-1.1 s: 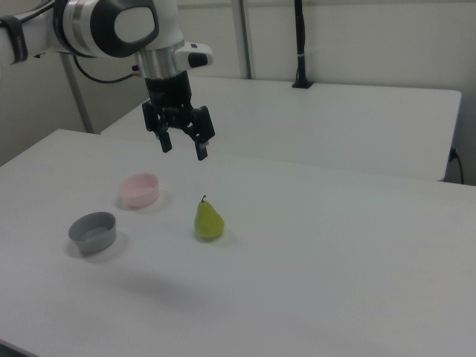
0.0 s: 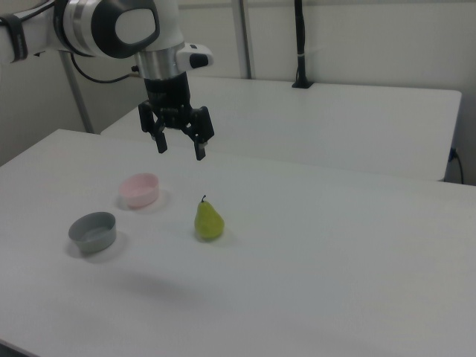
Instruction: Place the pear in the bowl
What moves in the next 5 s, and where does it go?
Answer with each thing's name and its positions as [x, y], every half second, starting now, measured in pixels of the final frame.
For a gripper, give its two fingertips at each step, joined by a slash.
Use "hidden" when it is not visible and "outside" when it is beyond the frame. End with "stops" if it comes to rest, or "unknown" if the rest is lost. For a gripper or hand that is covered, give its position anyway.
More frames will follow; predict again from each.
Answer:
green pear: [209, 221] [209, 221] [209, 221] [209, 221] [210, 221] [210, 221] [210, 208] [209, 185] [188, 168] [163, 155] [146, 159]
gripper: [201, 158]/[166, 152] [200, 159]/[166, 153] [209, 169]/[175, 163] [219, 191]/[187, 187] [218, 210]/[187, 210] [224, 224]/[194, 225] [222, 227]/[197, 228] [224, 197]/[198, 198] [216, 172]/[190, 173] [173, 161]/[147, 161] [141, 155]/[119, 156]

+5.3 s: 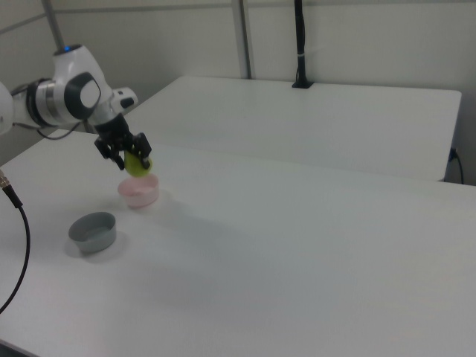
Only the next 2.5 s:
green pear: [137, 161] [139, 172] [142, 183] stops
gripper: [147, 167]/[125, 168] [149, 188]/[128, 189] [150, 184]/[125, 185] [156, 152]/[130, 151] [179, 140]/[151, 135] [204, 153]/[174, 145]

